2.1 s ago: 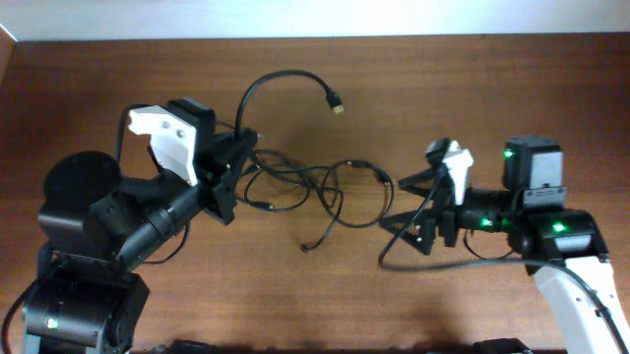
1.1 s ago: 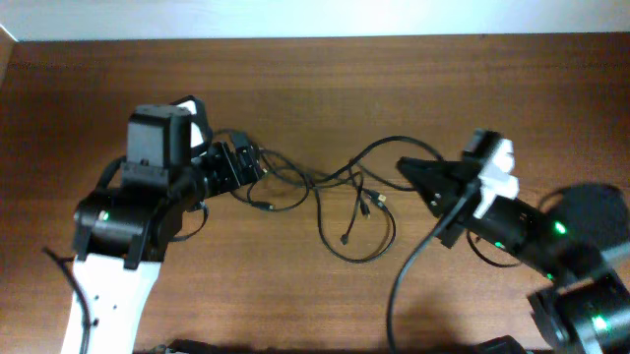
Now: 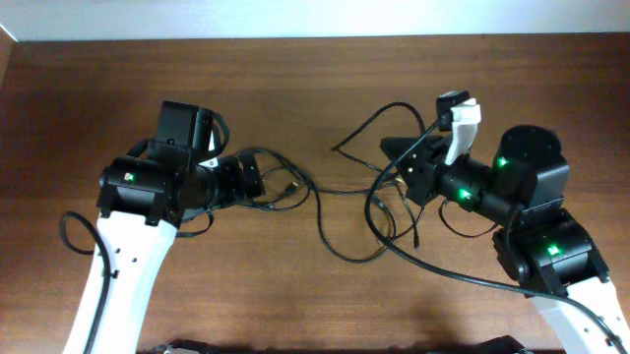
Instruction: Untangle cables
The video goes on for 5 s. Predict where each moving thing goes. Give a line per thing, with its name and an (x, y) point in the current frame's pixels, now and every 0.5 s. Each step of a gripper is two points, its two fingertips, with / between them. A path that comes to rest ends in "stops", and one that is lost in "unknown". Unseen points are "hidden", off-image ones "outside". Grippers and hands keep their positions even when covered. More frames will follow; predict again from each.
thin black cable: (392, 162) (458, 107) (566, 206) (612, 258) hidden (592, 242) (579, 222) (579, 222) (577, 225) (591, 234) (610, 246)
robot's right gripper: (382, 144)/(382, 144) (437, 87)/(437, 87) (587, 123)/(587, 123) outside outside outside (605, 175)/outside (549, 227)/(578, 262) (552, 241)/(587, 261) (556, 251)/(575, 263) outside

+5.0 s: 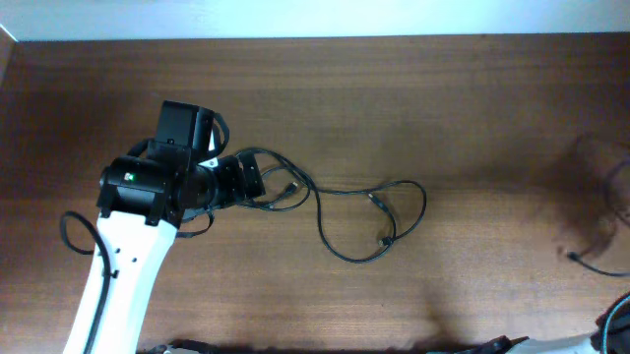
thin black cable: (610, 246) hidden (625, 211) (625, 208) (624, 204) (624, 202) (624, 202) (624, 202) (624, 202) hidden hidden
long black cable: (315, 203) (315, 203) (315, 203) (315, 203) (315, 203) (315, 203) (315, 202) (328, 192) (386, 144) (413, 87) (482, 84)
black cable with gold USB plug: (340, 197) (340, 197) (340, 197) (340, 197) (340, 197) (340, 197) (340, 197) (348, 197) (381, 200) (386, 203) (387, 202)
robot's right gripper: outside outside (602, 176)/outside (416, 159)/(447, 157) (321, 180)/(354, 194) (299, 191)/(326, 222) (287, 196)/(295, 209) (306, 171)/(306, 172) (408, 91)/(408, 91) outside outside

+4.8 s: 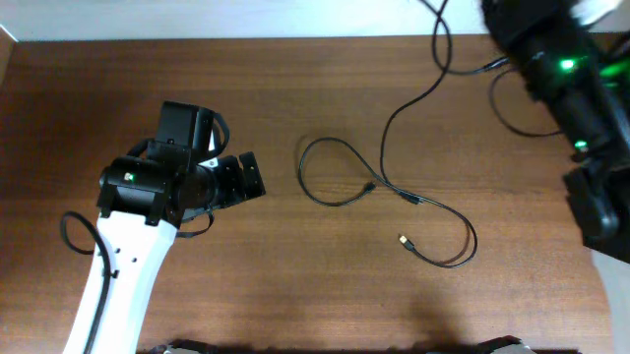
long black cable: (428, 84) (563, 84) (573, 107) (583, 129) (593, 152) (579, 157) (573, 155) stops
robot's right gripper: outside outside outside outside (624, 105)/(624, 105) (564, 168)/(572, 173) (535, 169)/(546, 176) (552, 143)/(599, 171) (428, 165)/(467, 162) (384, 191)/(408, 170) (391, 199)/(407, 181)

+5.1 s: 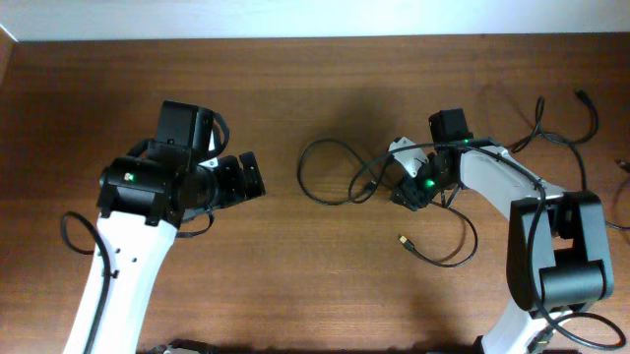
black cable with gold USB plug: (387, 202) (386, 202) (399, 47) (462, 84) (494, 112) (508, 123) stops
robot's right gripper: (392, 198)/(406, 182) (386, 184)/(386, 184) (415, 5)/(415, 5) (505, 35)/(506, 35) (529, 84)/(529, 84) (526, 94)/(565, 121) (531, 93)/(579, 119) stops

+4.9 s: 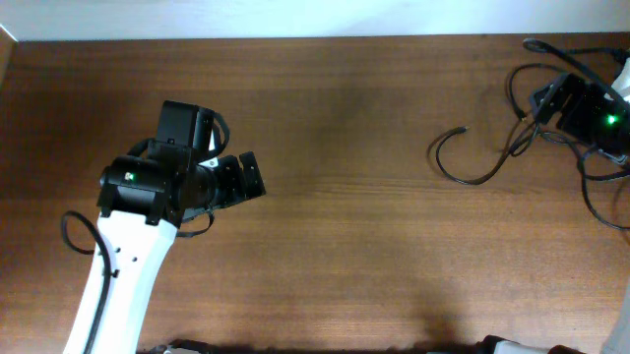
robot's left gripper: (210, 198)/(261, 180) (203, 227)/(253, 212) (214, 219)/(262, 225) (214, 209)/(263, 226) (212, 210)/(263, 227) (191, 213)/(243, 218) stops
robot's right gripper: (532, 96)/(580, 122) (531, 96)/(580, 123) (531, 96)/(580, 123) (531, 96)/(580, 123) (531, 96)/(580, 123) (531, 96)/(579, 123) (531, 96)/(579, 123) (531, 96)/(579, 123) (531, 96)/(579, 123) (531, 97)/(580, 123) (552, 59)/(617, 77)

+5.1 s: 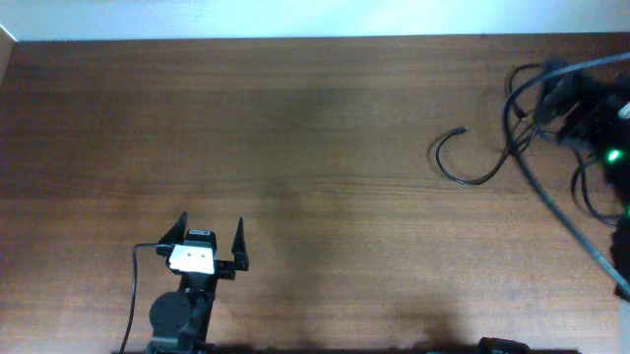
robot's right gripper: (542, 66)/(607, 79) (494, 123)/(558, 116) (470, 190)/(528, 180) (454, 211)/(506, 204) (443, 218)/(494, 208) stops

